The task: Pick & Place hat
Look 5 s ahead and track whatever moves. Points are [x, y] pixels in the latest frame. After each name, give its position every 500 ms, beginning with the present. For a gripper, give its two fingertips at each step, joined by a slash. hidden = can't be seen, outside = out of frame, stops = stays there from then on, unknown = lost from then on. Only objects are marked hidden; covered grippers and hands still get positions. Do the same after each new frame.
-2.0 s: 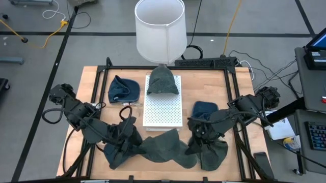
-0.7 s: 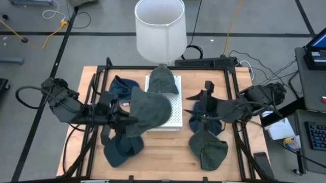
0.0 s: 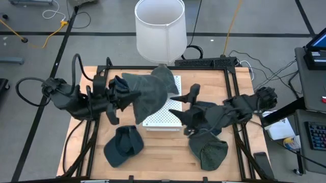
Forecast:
dark green cap: [146, 95] [138, 93] [139, 93] [141, 92] [143, 92] [146, 91] [154, 89] [155, 88] [155, 87] [154, 86] [152, 94]
robot's left gripper: [141, 91]/[141, 91] [136, 77]/[136, 78] [135, 74]/[136, 75] [137, 78]/[137, 79] [137, 78]/[138, 80] [139, 83]/[140, 86] [138, 78]/[140, 87] [148, 88]/[147, 93] [141, 99]/[141, 107] [130, 105]/[128, 122] [121, 98]/[123, 120]
robot's right gripper: [169, 109]/[170, 99] [155, 113]/[157, 104] [149, 113]/[153, 105] [150, 101]/[156, 94] [154, 100]/[155, 99] [163, 93]/[164, 93] [175, 85]/[175, 85] [175, 82]/[175, 81] [176, 80]/[176, 80] [178, 81]/[178, 80] [177, 87]/[177, 87]

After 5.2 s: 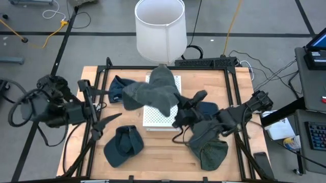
dark green cap: [151, 97] [148, 105] [149, 108] [148, 109] [146, 110] [152, 107] [154, 93] [158, 82] [165, 78] [167, 77] [168, 76]
robot's left gripper: [118, 93]/[123, 114] [129, 97]/[135, 115] [131, 95]/[136, 106] [134, 103]/[134, 104] [135, 95]/[136, 95] [151, 98]/[151, 99] [154, 80]/[155, 80] [157, 68]/[158, 69] [160, 64]/[160, 64] [164, 65]/[164, 66] [163, 65]/[163, 66]
robot's right gripper: [174, 94]/[174, 94] [171, 99]/[171, 99] [172, 104]/[172, 104] [171, 105]/[172, 104] [179, 132]/[185, 123] [188, 148]/[194, 137] [189, 149]/[194, 139] [189, 149]/[194, 139] [189, 149]/[194, 139] [188, 149]/[194, 139] [187, 152]/[192, 143]

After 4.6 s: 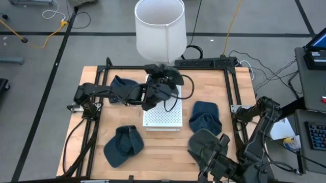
dark green cap: [167, 77] [168, 76] [170, 75] [167, 73] [167, 76] [165, 78] [165, 80] [165, 81] [165, 83] stops
robot's left gripper: [163, 66]/[163, 66] [166, 67]/[166, 67] [165, 64]/[166, 65] [162, 62]/[162, 63] [161, 67]/[162, 67] [160, 75]/[161, 76] [161, 79]/[161, 79] [161, 79]/[163, 84] [151, 71]/[157, 78] [152, 75]/[157, 83] [147, 74]/[153, 82]
robot's right gripper: [188, 150]/[193, 140] [187, 152]/[192, 143] [185, 156]/[190, 147] [185, 158]/[189, 148] [185, 157]/[189, 148] [185, 157]/[189, 148] [185, 155]/[190, 145] [188, 144]/[194, 135] [182, 130]/[189, 123] [186, 108]/[193, 102] [179, 91]/[185, 86]

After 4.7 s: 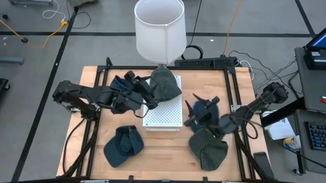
robot's left gripper: [151, 76]/[157, 84] [143, 73]/[148, 81] [140, 73]/[144, 82] [139, 72]/[144, 80] [140, 74]/[144, 82] [140, 74]/[144, 82] [140, 74]/[144, 82] [140, 73]/[144, 81] stops
robot's right gripper: [186, 100]/[193, 94] [175, 86]/[180, 80] [180, 74]/[183, 73] [181, 79]/[184, 80] [175, 80]/[178, 82] [172, 82]/[174, 84] [172, 81]/[174, 83] [174, 82]/[177, 83] [175, 83]/[178, 84] [172, 82]/[175, 83] [171, 84]/[174, 85]

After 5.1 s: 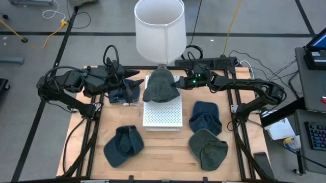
robot's left gripper: [140, 72]/[144, 79] [140, 72]/[144, 79] [140, 72]/[144, 80] [139, 78]/[143, 85] [139, 78]/[143, 85] [139, 78]/[143, 85] [139, 78]/[143, 85] [138, 76]/[143, 83] [128, 77]/[133, 83] [131, 83]/[134, 90] [139, 83]/[141, 90]
robot's right gripper: [171, 84]/[173, 85] [171, 82]/[171, 82] [170, 78]/[170, 78] [170, 76]/[170, 76] [173, 67]/[173, 67] [175, 72]/[175, 72] [177, 75]/[177, 76] [178, 75]/[180, 76] [187, 79]/[189, 78] [187, 83]/[189, 79] [189, 84]/[190, 80]

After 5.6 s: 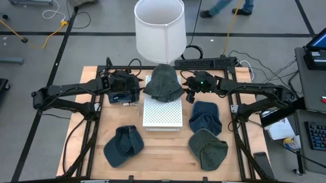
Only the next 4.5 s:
robot's left gripper: [143, 80]/[145, 87] [145, 79]/[147, 86] [149, 84]/[151, 91] [146, 81]/[149, 88] [147, 77]/[150, 84] [147, 76]/[150, 83] [146, 79]/[148, 84] [142, 86]/[142, 88] [142, 95]/[142, 98] [142, 99]/[141, 102]
robot's right gripper: [180, 88]/[182, 84] [176, 89]/[177, 85] [174, 91]/[176, 87] [181, 88]/[183, 84] [173, 80]/[175, 76] [170, 86]/[172, 81] [183, 95]/[185, 89] [194, 115]/[195, 113] [207, 126]/[209, 123] [209, 134]/[214, 129]

